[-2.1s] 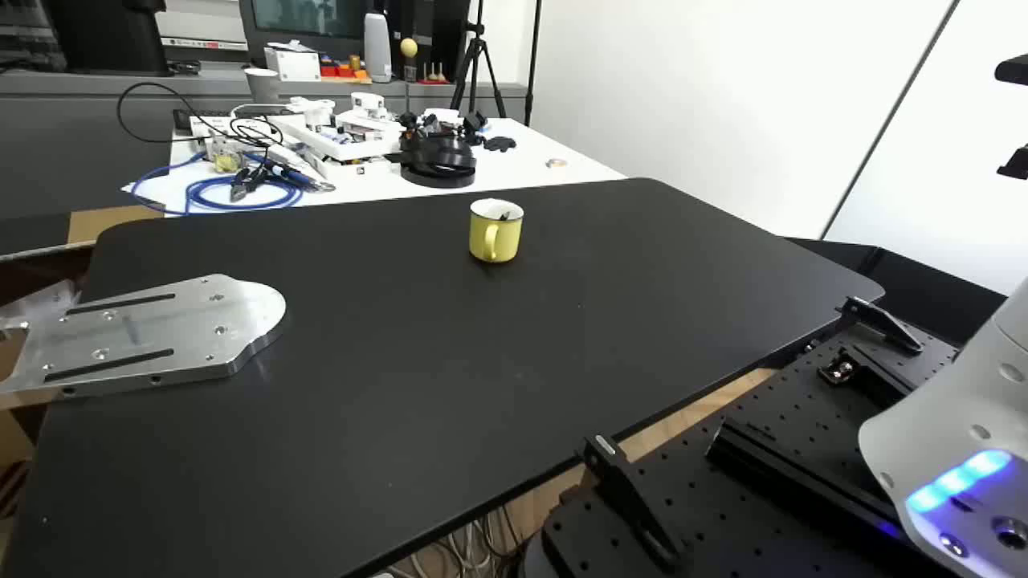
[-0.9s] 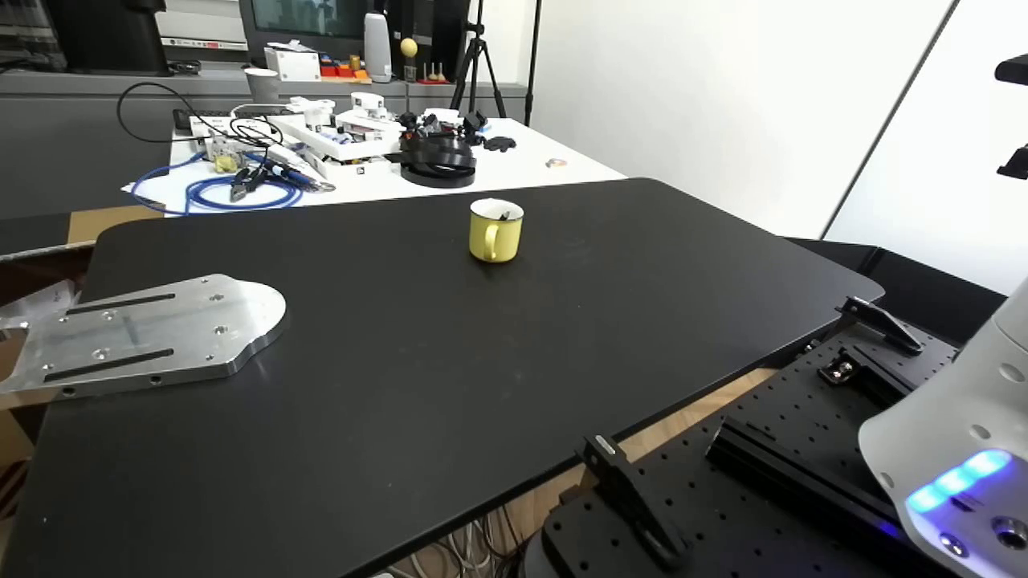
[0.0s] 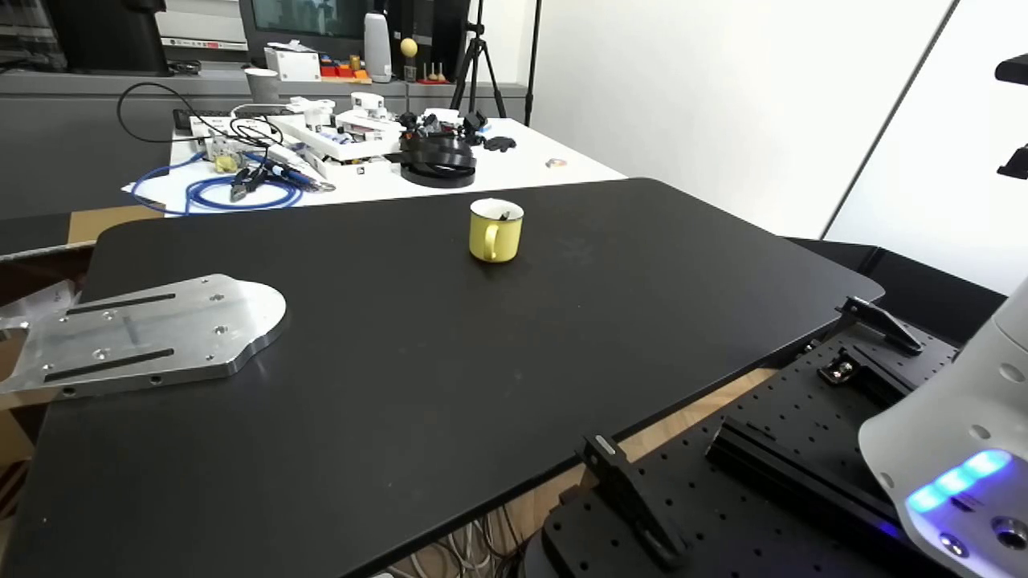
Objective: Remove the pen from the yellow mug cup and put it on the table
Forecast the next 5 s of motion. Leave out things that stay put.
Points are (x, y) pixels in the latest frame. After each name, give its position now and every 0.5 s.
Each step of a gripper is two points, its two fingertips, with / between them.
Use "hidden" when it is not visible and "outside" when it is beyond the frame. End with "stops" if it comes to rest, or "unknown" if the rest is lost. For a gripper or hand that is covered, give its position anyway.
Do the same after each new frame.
gripper: outside outside outside outside outside outside outside outside/(486, 5) (516, 68)/(468, 83) (516, 83)/(469, 97) (515, 93)/(469, 108)

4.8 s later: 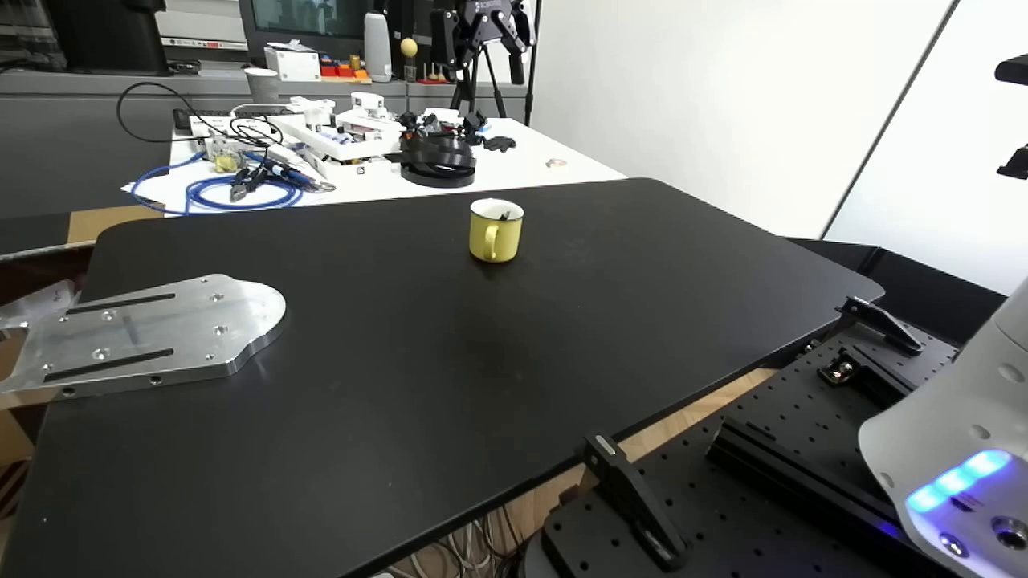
black and silver pen: (495, 234) (495, 234) (495, 234) (495, 234) (495, 234) (495, 234) (495, 234) (495, 233) (495, 222) (496, 172) (471, 131)
gripper: (515, 84)/(468, 98) (514, 116)/(470, 131) (521, 147)/(479, 163) (521, 172)/(478, 186) (524, 186)/(481, 199) (529, 193)/(486, 206) (526, 204)/(495, 214) (514, 217)/(505, 220) (512, 209)/(506, 210) (513, 157)/(506, 157) (493, 107)/(486, 106)

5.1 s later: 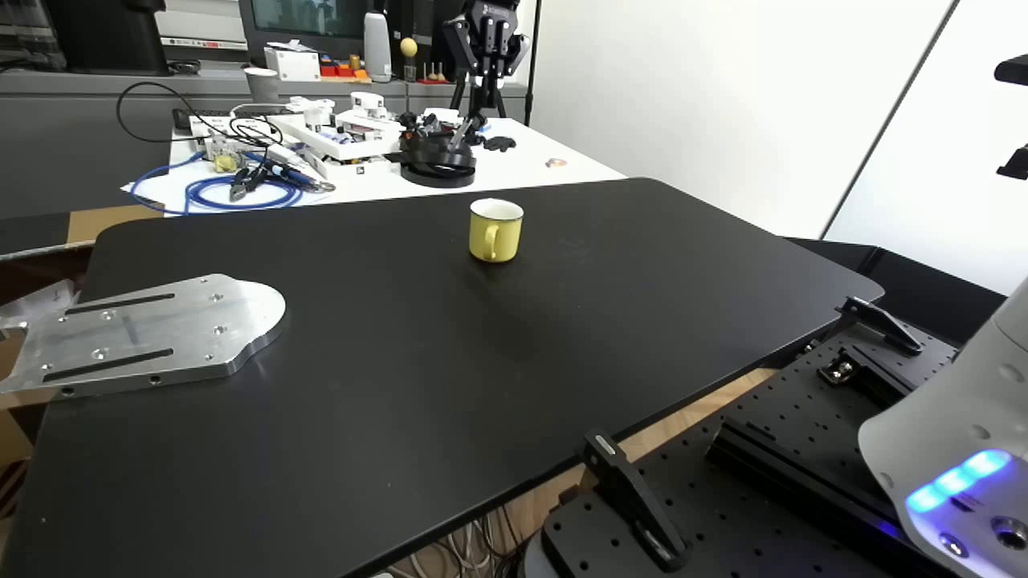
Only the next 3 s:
black and silver pen: (467, 125) (421, 179) (422, 225) (438, 267) (450, 283) stops
gripper: (486, 108)/(480, 107) (443, 163)/(438, 164) (438, 217)/(432, 219) (461, 254)/(456, 257) (482, 230)/(457, 241) (487, 179)/(445, 193) (488, 180)/(445, 194)

